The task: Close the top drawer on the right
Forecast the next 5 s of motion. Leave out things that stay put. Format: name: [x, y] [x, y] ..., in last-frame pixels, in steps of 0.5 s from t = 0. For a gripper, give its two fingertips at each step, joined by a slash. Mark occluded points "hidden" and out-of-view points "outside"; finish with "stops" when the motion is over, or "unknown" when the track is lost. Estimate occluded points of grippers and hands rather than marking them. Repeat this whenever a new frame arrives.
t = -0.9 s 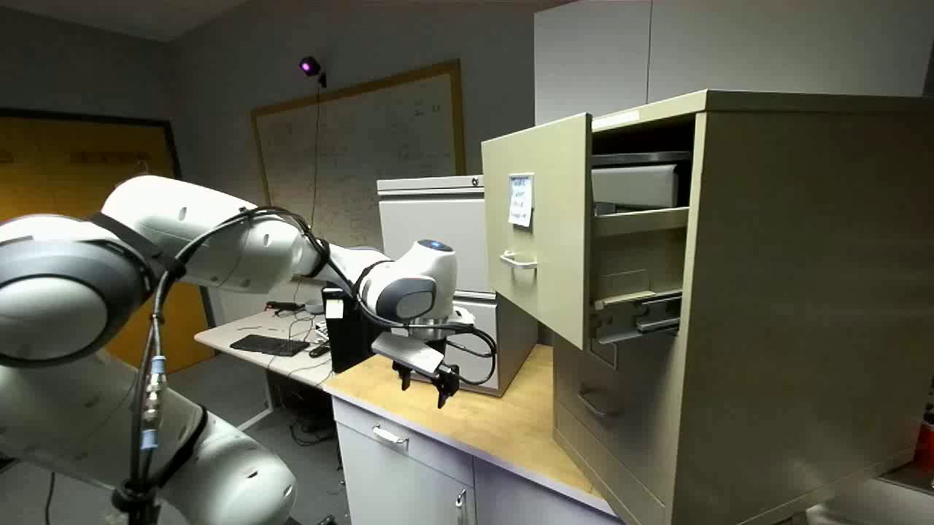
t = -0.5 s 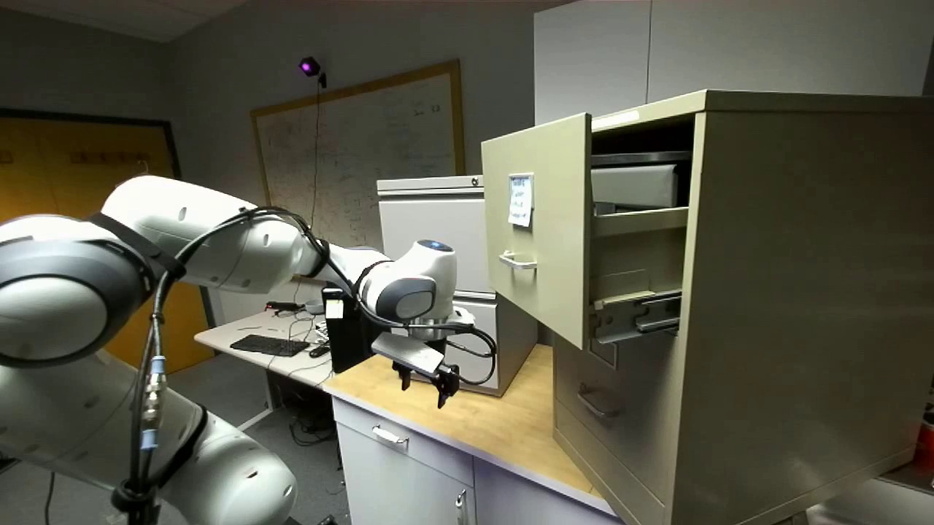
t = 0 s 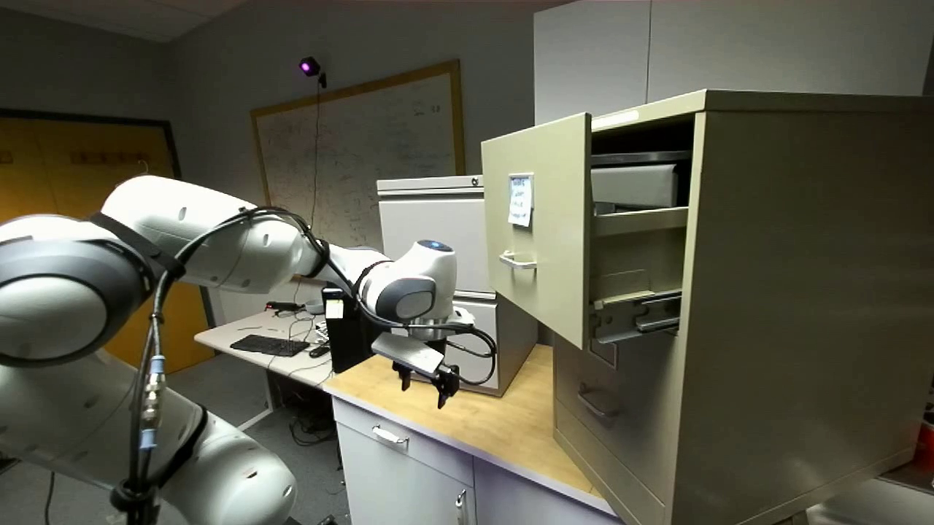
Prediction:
gripper: [440, 407]/[407, 390] [450, 390]/[417, 378] [452, 353]/[435, 350] [461, 305]/[460, 305] [465, 263]/[465, 263] [480, 241]/[479, 240] [491, 254]/[491, 254] [504, 257]/[504, 256] [519, 252]/[519, 252] [544, 245]/[544, 245] [533, 258]/[533, 258]

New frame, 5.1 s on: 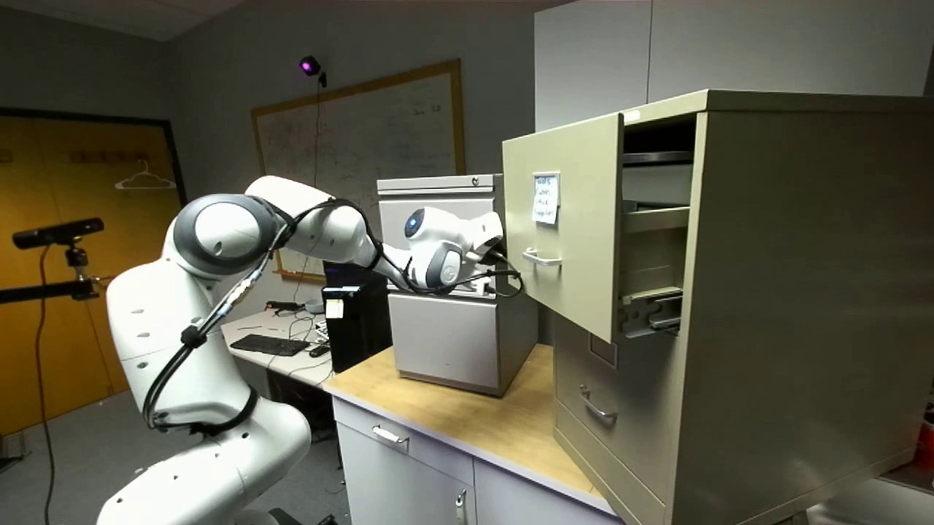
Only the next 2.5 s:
gripper: [527, 263]/[527, 263] [484, 293]/[484, 293] [474, 275]/[474, 275] [492, 257]/[491, 257] [520, 237]/[520, 237] [525, 234]/[525, 234]

